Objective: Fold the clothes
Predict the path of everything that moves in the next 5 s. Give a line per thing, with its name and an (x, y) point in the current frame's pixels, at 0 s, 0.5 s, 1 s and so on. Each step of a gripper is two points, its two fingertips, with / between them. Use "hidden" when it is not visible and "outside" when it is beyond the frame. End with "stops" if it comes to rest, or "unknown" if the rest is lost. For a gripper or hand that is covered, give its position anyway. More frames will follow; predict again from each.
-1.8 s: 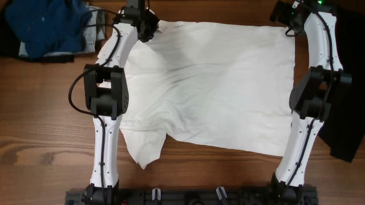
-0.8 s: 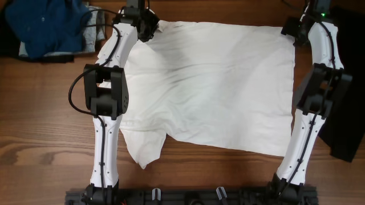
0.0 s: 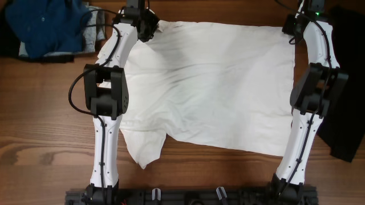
robot's left gripper: (154, 26)/(154, 26) (154, 26)/(154, 26) (154, 26)/(154, 26) (154, 26)/(154, 26) (151, 29)/(151, 29) (143, 31)/(143, 31) (145, 27)/(159, 14) (152, 32)/(162, 22) (156, 31)/(158, 28) (156, 32)/(156, 32) (149, 29)/(149, 29)
robot's right gripper: (288, 28)/(294, 29) (286, 25)/(297, 29) (286, 27)/(294, 29) (290, 28)/(290, 28) (291, 29)/(291, 29) (293, 34)/(293, 34) stops

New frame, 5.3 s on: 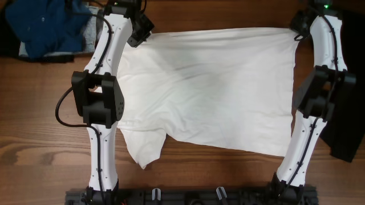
white t-shirt: (197, 88) (196, 92) (195, 97) (194, 101) stops
robot's left gripper: (144, 37)/(144, 37) (141, 43)/(141, 43) (134, 56)/(134, 56) (127, 67)/(127, 67) (116, 78)/(117, 77) (118, 76)/(133, 66) (125, 67)/(138, 58) (139, 64)/(161, 53) (143, 68)/(157, 61) (140, 77)/(153, 71) (141, 76)/(150, 72)
robot's right gripper: (302, 28)/(302, 28) (303, 33)/(303, 33) (299, 53)/(299, 53) (302, 56)/(302, 56) (304, 63)/(304, 63) (283, 64)/(294, 73) (278, 60)/(300, 73) (277, 58)/(300, 72) stops

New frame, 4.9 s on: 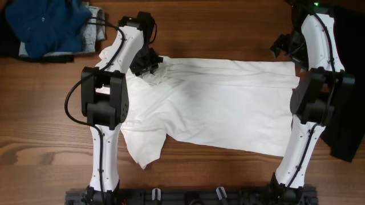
white t-shirt: (193, 103) (193, 103) (192, 103) (191, 103) (189, 103) (189, 103) (189, 103) (188, 103) (187, 103) (183, 99) (175, 98)
robot's left gripper: (141, 76)/(150, 73) (136, 73)/(147, 69) (137, 74)/(138, 73) (128, 81)/(129, 81) (102, 88)/(118, 82) (125, 72)/(127, 71) (135, 69)/(136, 69) (125, 77)/(126, 76) (114, 78)/(116, 77) (112, 77)/(114, 75) (108, 74)/(111, 71)
robot's right gripper: (277, 57)/(300, 70) (277, 57)/(300, 70) (277, 57)/(300, 69) (276, 59)/(300, 72) (274, 61)/(297, 75) (268, 57)/(269, 57) (252, 72)/(252, 72) (264, 80)/(265, 80) (265, 81)/(265, 81) (266, 54)/(267, 54) (267, 59)/(267, 59)

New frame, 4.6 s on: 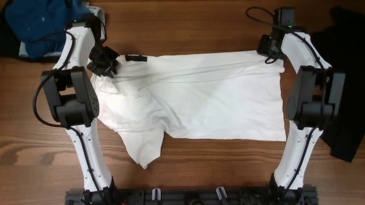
white t-shirt: (182, 98) (174, 98) (167, 99) (165, 99) (165, 99) (165, 99) (165, 99) (165, 99) (165, 98) (185, 92) (191, 91)
robot's left gripper: (111, 76)/(114, 73) (105, 75)/(108, 71) (93, 79)/(98, 72) (90, 83)/(100, 68) (91, 82)/(102, 67) (96, 75)/(101, 69) (92, 75)/(102, 64) (90, 77)/(102, 66) (89, 79)/(105, 64) (99, 74)/(117, 59) (121, 56)/(132, 50)
robot's right gripper: (267, 52)/(267, 53) (267, 62)/(267, 62) (263, 56)/(267, 57) (253, 62)/(254, 62) (258, 56)/(258, 56) (271, 54)/(271, 54) (251, 43)/(251, 43) (239, 63)/(239, 63) (243, 62)/(243, 62) (270, 51)/(270, 51) (277, 48)/(283, 50)

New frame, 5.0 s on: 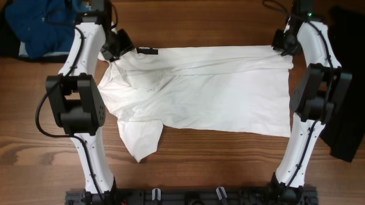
white t-shirt: (191, 91) (191, 91) (191, 91) (190, 91) (190, 92) (192, 92) (192, 92) (192, 92) (191, 91) (183, 89) (183, 89)
robot's left gripper: (121, 56)/(132, 50) (133, 60)/(135, 59) (129, 74)/(132, 72) (114, 88)/(115, 87) (103, 71)/(105, 70) (129, 63)/(136, 59) (135, 63)/(135, 63) (128, 55)/(128, 55) (119, 47)/(120, 46) (100, 47)/(102, 45) (82, 41)/(100, 23)
robot's right gripper: (277, 48)/(283, 50) (270, 50)/(271, 50) (259, 60)/(259, 60) (260, 60)/(260, 60) (264, 64)/(265, 65) (264, 55)/(277, 60) (267, 62)/(268, 62) (268, 54)/(268, 54) (270, 49)/(270, 49) (278, 40)/(281, 41) (275, 36)/(288, 41)

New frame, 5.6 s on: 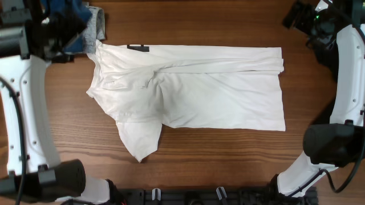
robot's left gripper: (57, 51)/(83, 28) (66, 96)/(94, 73) (106, 140)/(131, 120) (130, 157)/(147, 141) (130, 163)/(147, 146) (131, 166)/(147, 149) (131, 166)/(147, 149) (131, 166)/(148, 148) (131, 166)/(148, 148) (133, 164)/(146, 150) (141, 156)/(141, 156)
robot's right gripper: (282, 23)/(310, 37) (264, 41)/(293, 54) (267, 41)/(297, 55) (267, 43)/(297, 57) (267, 52)/(295, 68) (290, 64)/(316, 84) (275, 91)/(295, 113) (264, 110)/(278, 128) (270, 114)/(284, 131) (274, 122)/(278, 127) (275, 123)/(275, 123)

